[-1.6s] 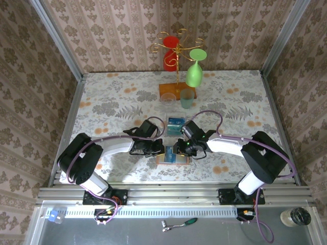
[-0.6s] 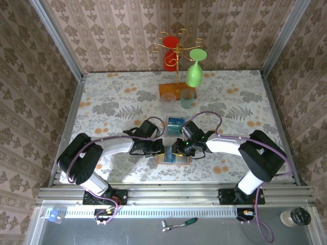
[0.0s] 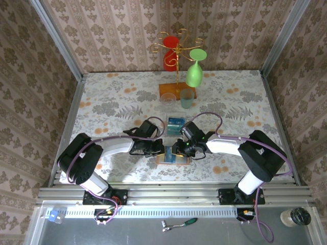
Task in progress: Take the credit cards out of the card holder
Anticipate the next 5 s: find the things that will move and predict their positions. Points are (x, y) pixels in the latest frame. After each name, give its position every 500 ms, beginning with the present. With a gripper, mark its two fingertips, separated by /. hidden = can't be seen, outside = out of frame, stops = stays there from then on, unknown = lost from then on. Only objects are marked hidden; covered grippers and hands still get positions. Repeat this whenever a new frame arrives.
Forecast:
blue credit card: (170, 154) (173, 153) (176, 152) (179, 148) (182, 135) (179, 122) (176, 119) (177, 121) stops
robot's left gripper: (164, 153)/(164, 153) (164, 153)/(164, 153) (164, 153)/(164, 153) (163, 152)/(163, 152) (159, 149)/(159, 149) (154, 150)/(155, 149) (152, 150)/(153, 150) (151, 151)/(151, 151) (152, 151)/(152, 151) (156, 152)/(156, 152) (158, 152)/(158, 152)
robot's right gripper: (173, 152)/(176, 153) (172, 151)/(174, 152) (175, 150)/(175, 150) (182, 145)/(182, 145) (183, 133)/(183, 133) (178, 118)/(178, 118) (176, 115)/(176, 115) (177, 120)/(177, 118) (177, 119)/(178, 117) (177, 131)/(179, 129) (175, 143)/(178, 144)

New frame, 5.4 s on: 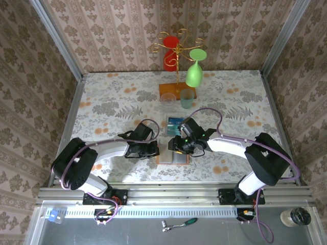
robot's left gripper: (158, 154)/(158, 154) (158, 154)/(158, 154) (158, 154)/(159, 154) (159, 154)/(159, 154) (159, 154)/(159, 154) (158, 152)/(161, 151) (163, 153)/(166, 151) (166, 151)/(169, 150) (173, 150)/(177, 149) (177, 151)/(184, 149) (175, 148)/(182, 146)
robot's right gripper: (169, 149)/(174, 150) (166, 153)/(170, 155) (164, 154)/(168, 155) (169, 154)/(173, 155) (171, 155)/(174, 156) (171, 155)/(174, 156) (171, 155)/(175, 156) (172, 151)/(176, 152) (188, 142)/(192, 144) stops

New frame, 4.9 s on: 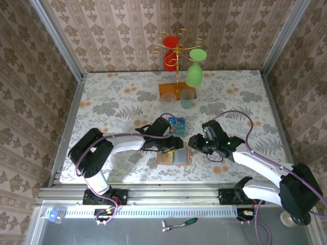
robot's left gripper: (175, 149)/(183, 147) (165, 147)/(169, 145) (160, 153)/(162, 152) (160, 152)/(161, 151) (162, 153)/(162, 152) (162, 153)/(162, 153) (161, 153)/(162, 153) (161, 154)/(162, 153) (163, 151)/(164, 151) (164, 155)/(164, 155) (163, 154)/(163, 154)
robot's right gripper: (189, 143)/(194, 145) (181, 146)/(185, 147) (171, 150)/(175, 151) (170, 152)/(174, 153) (169, 151)/(173, 152) (169, 153)/(172, 154) (169, 153)/(172, 154) (170, 153)/(174, 154) (171, 150)/(174, 151) (172, 151)/(176, 153) (172, 153)/(176, 155)

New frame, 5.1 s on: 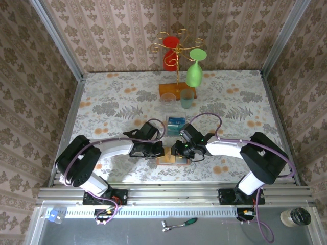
gold credit card: (170, 155) (170, 155) (170, 155) (170, 154) (177, 152) (181, 143) (182, 122) (179, 111) (177, 111) (176, 113) (176, 114)
robot's left gripper: (163, 155)/(163, 155) (164, 155)/(164, 155) (164, 155)/(164, 155) (164, 155)/(164, 154) (164, 154)/(164, 154) (163, 154)/(164, 154) (157, 150)/(159, 149) (150, 149)/(152, 148) (147, 149)/(149, 149) stops
robot's right gripper: (172, 153)/(176, 154) (172, 154)/(176, 155) (173, 154)/(175, 155) (174, 152)/(175, 152) (180, 150)/(180, 150) (183, 141)/(183, 141) (183, 122)/(183, 122) (179, 107)/(179, 107) (178, 111)/(178, 111) (177, 110)/(178, 107) (177, 108)/(177, 108)

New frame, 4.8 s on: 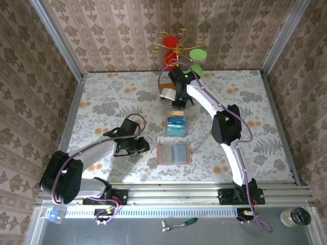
robot's left gripper: (146, 150)/(148, 149) (146, 151)/(148, 150) (148, 150)/(150, 149) (154, 153)/(155, 152) (158, 153)/(158, 153) (159, 154)/(159, 154) (158, 155)/(158, 155) (157, 154)/(157, 154) (157, 154)/(157, 154) (157, 154)/(158, 154) (156, 151)/(158, 151)
robot's right gripper: (177, 107)/(177, 106) (177, 110)/(178, 109) (178, 108)/(179, 105) (175, 123)/(178, 121) (172, 137)/(175, 137) (171, 146)/(174, 146) (165, 152)/(169, 153) (164, 154)/(168, 154) (165, 154)/(170, 155) (168, 154)/(172, 155) (169, 155)/(173, 155)

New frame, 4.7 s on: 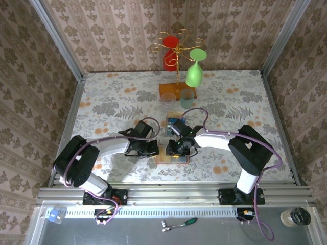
robot's left gripper: (157, 153)/(158, 153) (158, 150)/(161, 149) (163, 152)/(165, 151) (164, 152)/(166, 151) (166, 150)/(169, 149) (173, 151)/(180, 149) (178, 153)/(186, 151) (177, 150)/(184, 147) (163, 148)/(168, 146) (159, 154)/(161, 153) (159, 153)/(161, 153)
robot's right gripper: (168, 155)/(173, 155) (169, 154)/(174, 155) (169, 154)/(173, 155) (169, 154)/(173, 155) (174, 146)/(178, 147) (185, 142)/(189, 143) (187, 143)/(191, 145) (188, 143)/(192, 145) (181, 148)/(185, 150) (175, 149)/(178, 150) (177, 154)/(180, 155)

